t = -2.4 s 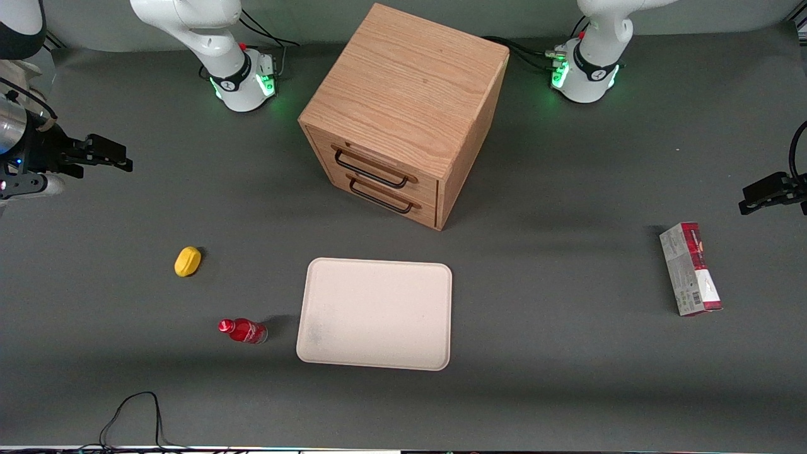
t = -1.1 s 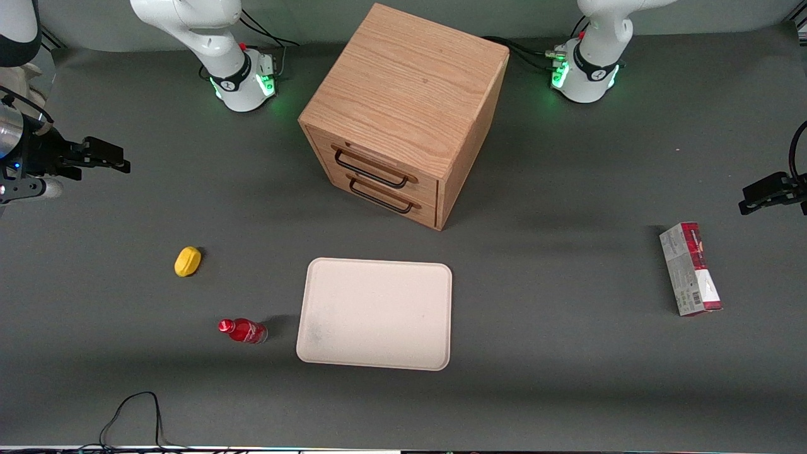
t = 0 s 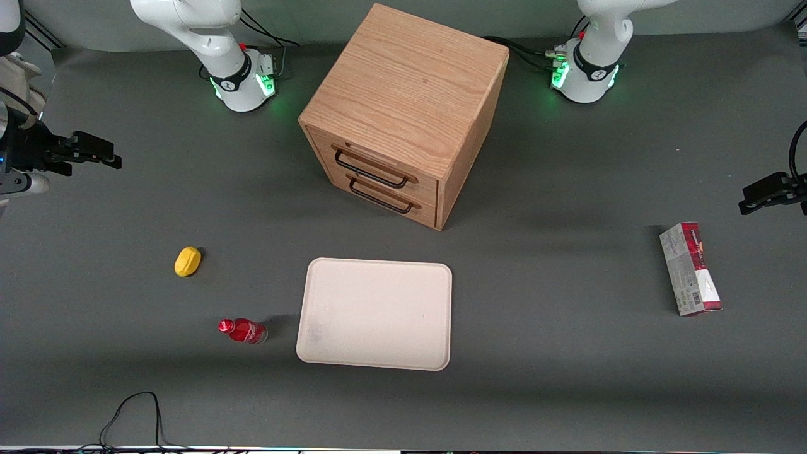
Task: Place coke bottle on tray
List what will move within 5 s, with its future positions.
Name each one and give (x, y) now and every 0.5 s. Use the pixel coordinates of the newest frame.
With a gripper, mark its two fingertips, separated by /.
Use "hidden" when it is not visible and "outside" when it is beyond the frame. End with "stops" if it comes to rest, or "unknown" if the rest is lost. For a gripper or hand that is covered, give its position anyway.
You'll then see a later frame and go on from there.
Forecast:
gripper: (78, 171)/(122, 164) (74, 199)/(120, 192) (86, 213)/(132, 204) (84, 227)/(131, 220) (129, 260)/(174, 256) (137, 267)/(182, 265) (174, 308)/(215, 309) (199, 319)/(238, 321) (208, 326)/(246, 328) (212, 327)/(249, 329) (223, 328)/(245, 328)

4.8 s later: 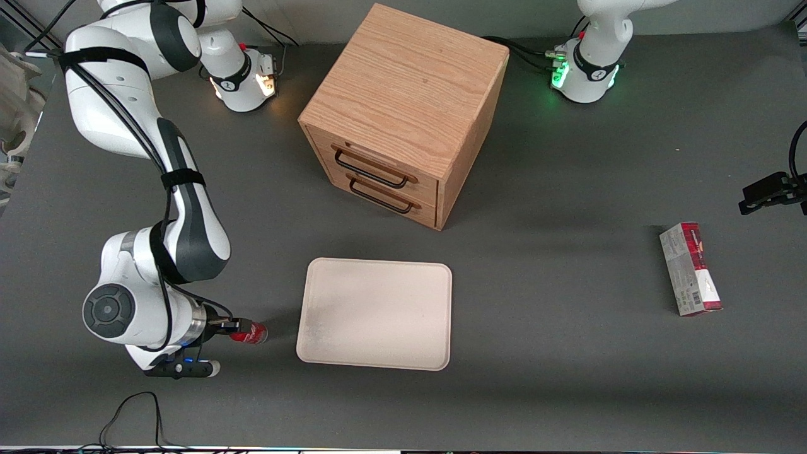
red coke bottle: (245, 330) (244, 330) (237, 325) (206, 297) (199, 284) (246, 301) (278, 317) (295, 330) (309, 338) (314, 333) (315, 332)
gripper: (216, 327)/(249, 328) (228, 328)/(241, 328) (220, 325)/(233, 325) (179, 292)/(193, 293) (160, 275)/(175, 276) (219, 296)/(233, 298) (263, 321)/(277, 324) (287, 329)/(300, 332) (293, 329)/(306, 332) (296, 328)/(311, 330) (283, 324)/(322, 331)

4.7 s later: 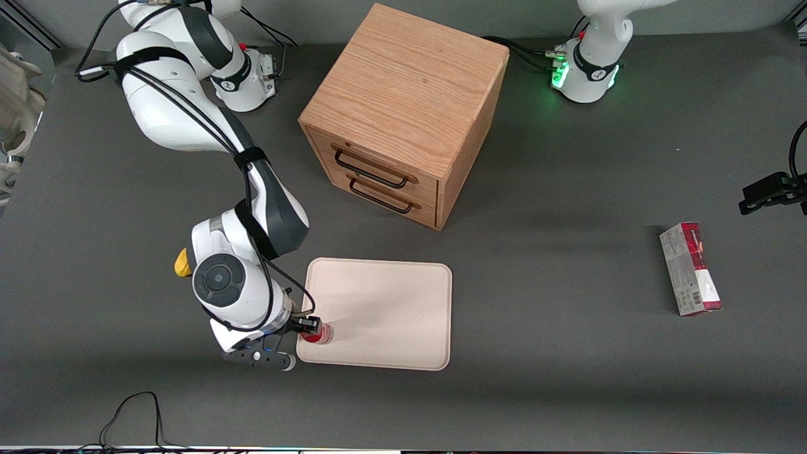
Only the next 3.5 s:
gripper: (289, 327)/(315, 331) (276, 318)/(315, 325) (201, 288)/(246, 291) (148, 234)/(193, 233) (109, 191)/(152, 187) (109, 190)/(152, 186) (106, 202)/(149, 197) (105, 203)/(148, 196)

